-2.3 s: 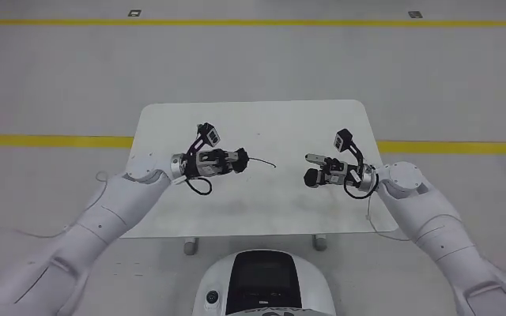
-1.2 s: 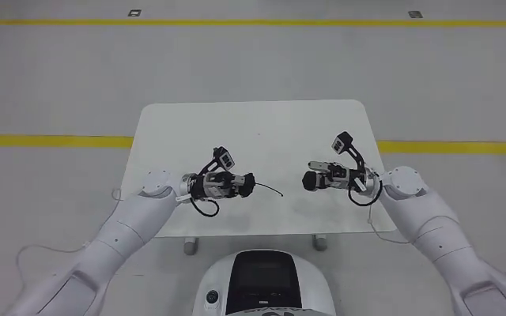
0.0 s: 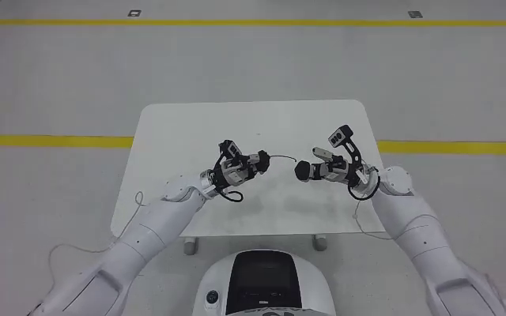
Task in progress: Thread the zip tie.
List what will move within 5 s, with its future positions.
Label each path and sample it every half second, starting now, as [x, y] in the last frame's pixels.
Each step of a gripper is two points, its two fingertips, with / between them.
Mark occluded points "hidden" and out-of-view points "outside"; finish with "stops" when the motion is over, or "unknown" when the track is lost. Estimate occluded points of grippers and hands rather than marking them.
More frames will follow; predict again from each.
black zip tie: [279, 156] [279, 155] [279, 156] [280, 157] [281, 157] [290, 158] [294, 160] [292, 163] [287, 165] [284, 166] [282, 170]
robot's left gripper: [269, 157]/[269, 156] [268, 156]/[267, 156] [267, 158]/[267, 157] [268, 159]/[268, 159] [269, 160]/[269, 160] [273, 167]/[264, 153] [277, 186]/[265, 156] [282, 188]/[272, 159] [285, 182]/[277, 155] [288, 187]/[279, 158] [290, 185]/[284, 162]
robot's right gripper: [316, 149]/[294, 171] [316, 147]/[292, 168] [299, 153]/[291, 159] [298, 154]/[293, 159] [296, 156]/[296, 157] [300, 155]/[300, 155] [305, 154]/[304, 155] [303, 160]/[302, 160] [298, 161]/[297, 162] [292, 162]/[292, 163] [289, 164]/[289, 165]

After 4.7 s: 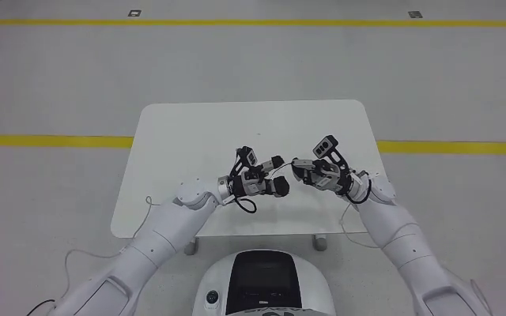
black zip tie: [283, 167] [281, 171] [281, 174] [280, 177] [279, 178] [279, 178] [279, 179] [278, 179] [277, 176] [276, 168] [279, 174]
robot's left gripper: [288, 187]/[280, 160] [291, 183]/[287, 164] [290, 179]/[287, 166] [289, 178]/[287, 167] [289, 179]/[288, 169] [289, 177]/[289, 174] [289, 178]/[289, 175] [290, 178]/[290, 178] [289, 178]/[289, 178] [289, 164]/[289, 164] [292, 172]/[292, 172]
robot's right gripper: [291, 163]/[291, 163] [288, 164]/[287, 165] [293, 169]/[292, 170] [290, 179]/[290, 179] [290, 176]/[290, 177] [290, 177]/[290, 177] [288, 178]/[288, 178] [288, 178]/[288, 179] [306, 154]/[293, 179] [311, 151]/[293, 183] [311, 151]/[293, 183]

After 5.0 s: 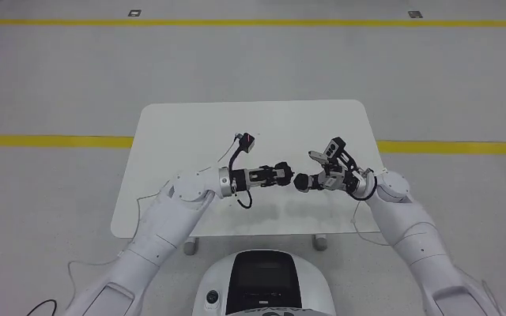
black zip tie: [279, 174] [269, 161] [264, 159] stops
robot's left gripper: [292, 172]/[292, 172] [281, 158]/[281, 158] [276, 154]/[276, 154] stops
robot's right gripper: [311, 151]/[293, 183] [322, 143]/[307, 172] [329, 146]/[335, 168] [331, 154]/[361, 166] [330, 154]/[365, 155] [327, 162]/[361, 156] [323, 169]/[353, 157] [321, 175]/[351, 161] [323, 182]/[352, 165] [329, 174]/[359, 159] [333, 170]/[346, 163]

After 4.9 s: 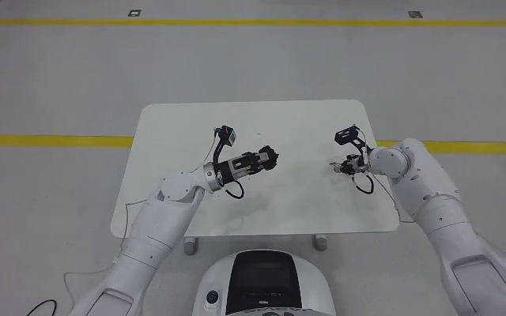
black zip tie: [264, 159] [264, 159] [264, 159] [264, 159] [264, 159] [264, 159] [264, 159] [264, 159] [265, 159] [271, 161] [276, 164]
black zip tie: [343, 167] [343, 167] [338, 170] [338, 170] [338, 170] [338, 169] [339, 167] [338, 162] [331, 158] [321, 144] [311, 131]
robot's left gripper: [276, 154]/[276, 154] [276, 154]/[276, 154] [276, 154]/[276, 154] [276, 154]/[276, 154] [276, 154]/[276, 154] [276, 154]/[276, 154] [276, 154]/[276, 154] [276, 154]/[276, 154] [276, 154]/[276, 154] [287, 153]/[287, 153] [287, 158]/[287, 158]
robot's right gripper: [331, 172]/[351, 162] [334, 169]/[335, 169] [329, 173]/[329, 173] [334, 171]/[335, 170] [334, 171]/[337, 169] [335, 171]/[336, 171] [336, 167]/[337, 167] [336, 161]/[336, 161] [327, 158]/[328, 158] [309, 139]/[310, 139] [310, 130]/[310, 130]

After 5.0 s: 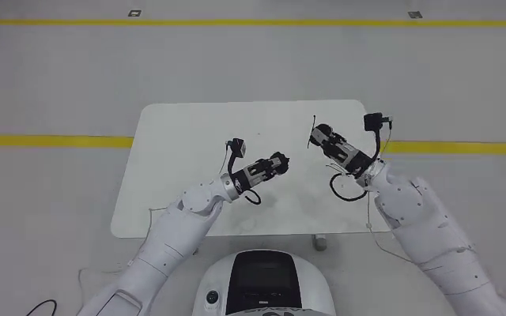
black zip tie: [311, 131] [309, 137] [307, 139] [305, 141] [303, 143] stops
robot's right gripper: [310, 130]/[310, 130] [308, 137]/[308, 137] [307, 136]/[307, 136] [305, 138]/[305, 138] [302, 142]/[302, 142] stops

